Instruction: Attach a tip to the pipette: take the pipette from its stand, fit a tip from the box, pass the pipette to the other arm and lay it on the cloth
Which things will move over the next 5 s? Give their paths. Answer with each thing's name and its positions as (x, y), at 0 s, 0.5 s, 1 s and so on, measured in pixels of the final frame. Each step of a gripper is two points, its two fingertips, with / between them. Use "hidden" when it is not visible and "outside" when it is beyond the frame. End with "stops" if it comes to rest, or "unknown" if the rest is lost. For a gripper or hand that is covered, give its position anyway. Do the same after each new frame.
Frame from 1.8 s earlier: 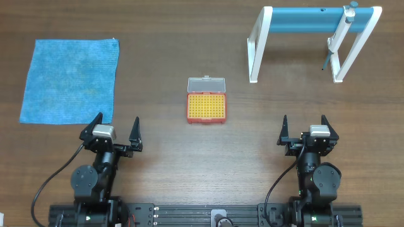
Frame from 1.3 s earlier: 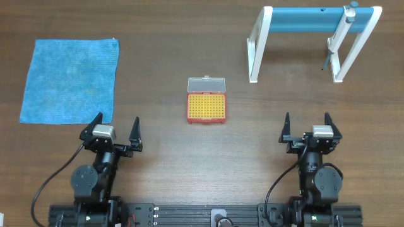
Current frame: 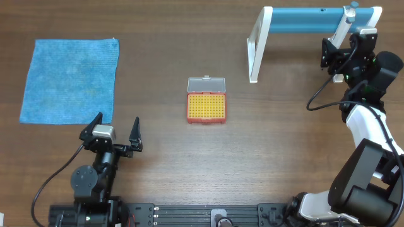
white and blue pipette: (341, 33) (341, 33) (326, 33) (255, 42) (199, 78) (198, 79) (198, 81) (198, 81) (198, 78) (200, 66) (199, 67)
robot's right gripper: (326, 37)/(352, 36) (334, 36)/(340, 36) (342, 29)/(346, 29) (226, 66)/(228, 62) (197, 84)/(199, 81) (195, 86)/(197, 83) (196, 86)/(197, 83) (196, 87)/(197, 84) (195, 86)/(197, 84) (195, 76)/(197, 73) (194, 81)/(195, 78)

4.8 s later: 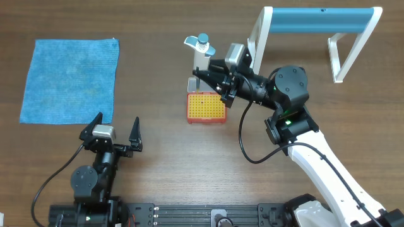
white and blue pipette: (201, 59) (196, 81) (196, 96) (200, 93) (202, 91) (191, 94) (173, 97) (125, 90) (86, 71) (92, 69) (96, 72)
yellow pipette tip: (198, 93) (197, 118) (195, 134) (194, 135) (195, 137) (189, 142) (179, 148) (133, 149) (83, 126) (86, 116) (91, 116)
robot's left gripper: (102, 111)/(136, 115) (123, 109)/(151, 132) (122, 92)/(135, 109) (203, 72)/(200, 103) (212, 75)/(212, 93) (213, 77)/(213, 84) (188, 52)/(192, 52) (117, 65)/(124, 64) (82, 52)/(89, 52) (93, 51)/(98, 51) (97, 57)/(102, 57)
robot's right gripper: (196, 68)/(198, 64) (191, 96)/(192, 92) (192, 108)/(191, 105) (197, 102)/(197, 98) (197, 102)/(197, 98) (201, 109)/(201, 84) (319, 45)/(338, 31) (273, 54)/(303, 53) (288, 116)/(316, 118) (295, 116)/(321, 122) (295, 116)/(321, 122)

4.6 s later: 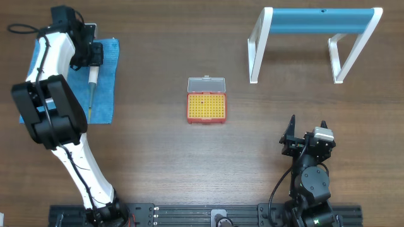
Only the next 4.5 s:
white and blue pipette: (94, 70) (96, 73) (99, 71) (106, 76) stops
robot's left gripper: (95, 54)/(100, 54) (97, 57)/(102, 57) (82, 41)/(112, 41) outside/(57, 11) (34, 91)/(86, 91) (95, 110)/(128, 110) (100, 112)/(133, 113) stops
robot's right gripper: (295, 116)/(321, 122) (295, 116)/(321, 122) (295, 116)/(321, 122) (295, 116)/(321, 122) (295, 116)/(321, 122) (294, 116)/(321, 122) (295, 116)/(321, 122) (301, 116)/(328, 121) (285, 118)/(312, 117) (285, 118)/(312, 117)

